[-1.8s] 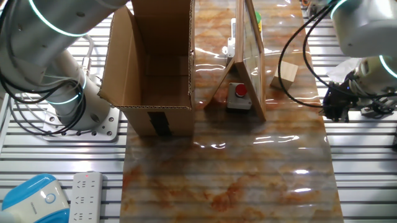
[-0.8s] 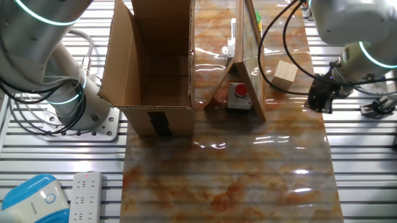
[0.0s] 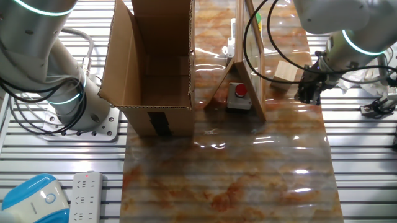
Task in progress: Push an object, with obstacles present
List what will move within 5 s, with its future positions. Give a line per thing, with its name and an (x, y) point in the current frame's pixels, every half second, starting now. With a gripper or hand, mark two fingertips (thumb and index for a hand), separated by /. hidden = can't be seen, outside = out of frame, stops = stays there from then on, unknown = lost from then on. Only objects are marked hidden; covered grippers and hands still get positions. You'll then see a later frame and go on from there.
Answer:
human hand: outside outside outside outside outside outside outside (294, 4)/(291, 14) (292, 6)/(283, 16) (268, 2)/(262, 16) outside

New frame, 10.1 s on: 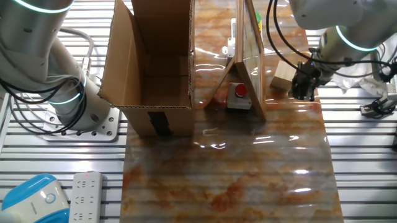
wooden cube: (284, 76) (284, 76) (284, 74) (284, 69) (284, 64) (284, 60) (285, 54) (285, 49) stops
gripper: (291, 97)/(291, 97) (290, 92)/(290, 92) (288, 88)/(288, 88) (287, 84)/(287, 84) (287, 79)/(287, 79) (288, 71)/(288, 71) (286, 64)/(286, 64) (286, 59)/(286, 59) stops

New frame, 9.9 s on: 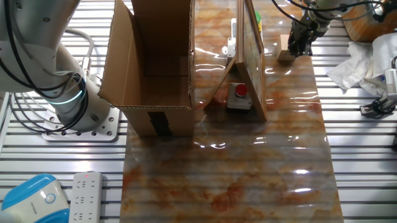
wooden cube: (287, 48) (287, 48) (287, 46) (285, 41) (284, 34) (284, 27) (283, 23) (282, 19) (282, 16) stops
gripper: (287, 57)/(287, 57) (287, 58)/(287, 58) (287, 56)/(287, 56) (286, 50)/(286, 50) (285, 45)/(285, 45) (284, 38)/(284, 38) (281, 34)/(281, 34) (278, 29)/(278, 29) (275, 25)/(275, 25) (272, 23)/(272, 23) (271, 22)/(271, 22)

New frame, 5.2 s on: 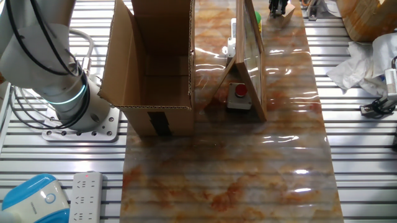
gripper: (272, 23)/(272, 23) (278, 29)/(278, 29) (284, 27)/(284, 27) (290, 28)/(290, 28) (293, 28)/(293, 28) (293, 27)/(293, 27) (292, 26)/(292, 26) (291, 26)/(291, 26) stops

